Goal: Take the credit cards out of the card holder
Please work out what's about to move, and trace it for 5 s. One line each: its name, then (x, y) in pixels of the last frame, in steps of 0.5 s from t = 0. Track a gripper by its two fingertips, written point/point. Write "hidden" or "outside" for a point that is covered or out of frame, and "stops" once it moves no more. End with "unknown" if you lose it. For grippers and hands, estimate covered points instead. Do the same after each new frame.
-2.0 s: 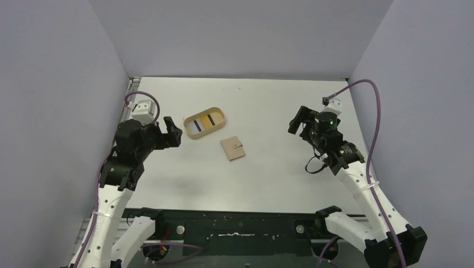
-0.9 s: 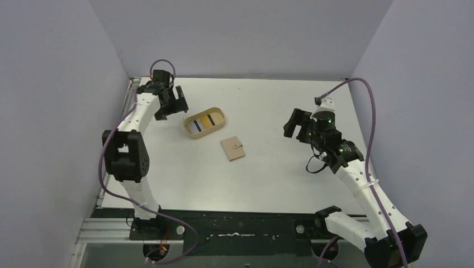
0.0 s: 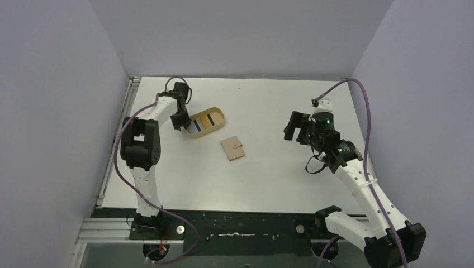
tan oval tray: (204, 123) (210, 118) (216, 116) stops
robot's left gripper: (181, 129)/(184, 128) (190, 121)/(190, 121) (192, 117)/(199, 116) (176, 112)/(196, 107) (180, 141)/(198, 134) (199, 147)/(217, 142) (211, 149)/(229, 143) (223, 142)/(230, 139) (228, 141)/(235, 138) (230, 145)/(237, 143) (229, 146)/(236, 145)
robot's right gripper: (285, 130)/(306, 133) (283, 134)/(304, 137) (252, 150)/(271, 148) (234, 138)/(247, 137) (231, 146)/(240, 141) (233, 142)/(236, 141) (236, 139)/(236, 139) (241, 142)/(241, 142) (238, 138)/(238, 138) (254, 144)/(261, 145) (235, 153)/(247, 151)

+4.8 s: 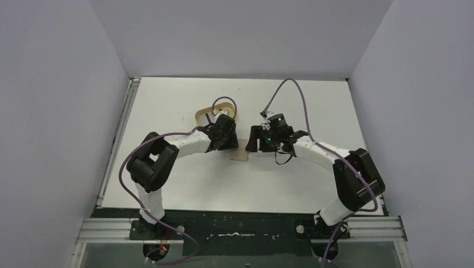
beige card holder: (239, 150) (239, 151) (239, 151) (238, 151) (238, 152) (238, 152) (242, 149) (244, 147) (244, 147) (247, 147) (249, 146)
robot's left gripper: (229, 146)/(236, 144) (229, 146)/(236, 145) (228, 148)/(235, 146) (228, 148)/(235, 147) (227, 148)/(234, 147) (227, 148)/(234, 147) (222, 153)/(237, 148) (235, 151)/(247, 144) (235, 149)/(245, 141) (242, 149)/(249, 139) (244, 151)/(250, 142)
robot's right gripper: (246, 149)/(257, 149) (243, 154)/(254, 151) (245, 153)/(255, 150) (249, 147)/(254, 146) (251, 146)/(254, 146) (249, 147)/(249, 147) (251, 142)/(251, 142) (250, 137)/(251, 137) (251, 139)/(251, 139) (253, 138)/(254, 138) (255, 136)/(255, 136)

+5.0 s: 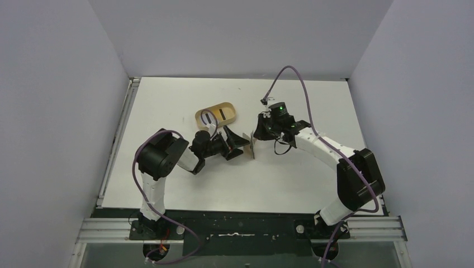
beige card holder: (250, 146) (254, 146) (259, 146) (259, 147) (257, 147) (257, 147) (257, 147) (255, 147) (253, 148) (256, 148) (259, 148)
robot's left gripper: (244, 151)/(250, 142) (244, 151)/(249, 143) (239, 153)/(248, 145) (239, 152)/(249, 146) (237, 151)/(247, 145) (222, 151)/(232, 142) (218, 154)/(229, 146) (215, 155)/(226, 147) stops
robot's right gripper: (255, 135)/(255, 135) (255, 135)/(255, 135) (274, 144)/(275, 144) (276, 146)/(292, 149) (260, 136)/(280, 135) (255, 126)/(274, 131) (254, 111)/(274, 114) (228, 137)/(246, 134) (241, 149)/(259, 146) (241, 148)/(257, 147) (249, 147)/(260, 148)

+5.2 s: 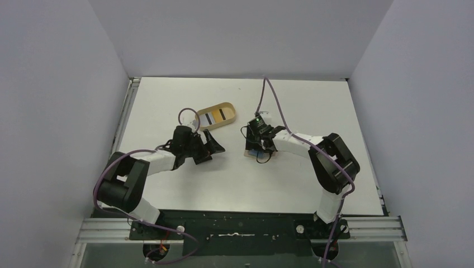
beige card holder: (261, 148) (257, 147) (255, 147) (255, 145) (255, 147) (254, 149) (253, 150) (253, 153) stops
robot's left gripper: (212, 157)/(224, 150) (226, 153)/(237, 146) (237, 146)/(247, 139) (244, 145)/(245, 142) (242, 148)/(242, 148) (241, 151)/(241, 151) (241, 152)/(241, 152) (240, 154)/(240, 154) (239, 155)/(239, 155) stops
robot's right gripper: (249, 147)/(260, 148) (245, 145)/(254, 147) (243, 144)/(249, 146) (243, 145)/(249, 146) (245, 146)/(249, 148) (244, 149)/(252, 152) (240, 152)/(252, 153) (244, 158)/(255, 156) (255, 158)/(256, 158) (275, 152)/(290, 152) (244, 154)/(258, 152)

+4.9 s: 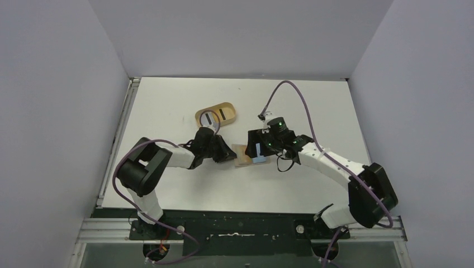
robot's right gripper: (246, 152)/(261, 150) (239, 158)/(251, 157) (239, 156)/(251, 156) (235, 147)/(248, 148) (239, 149)/(250, 150) (237, 153)/(250, 153) (240, 149)/(251, 153) (240, 148)/(248, 154) (243, 150)/(253, 156) (245, 151)/(255, 156) (241, 153)/(253, 157)

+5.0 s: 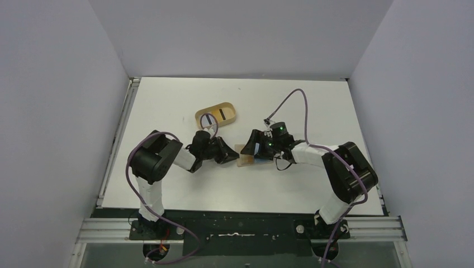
robot's right gripper: (241, 153)/(253, 157) (238, 149)/(247, 155) (240, 153)/(250, 158) (243, 152)/(255, 156) (246, 151)/(259, 155) (243, 151)/(253, 155) (245, 152)/(252, 158) (247, 149)/(250, 157) (240, 152)/(245, 157) (236, 156)/(243, 160) (234, 155)/(241, 159)

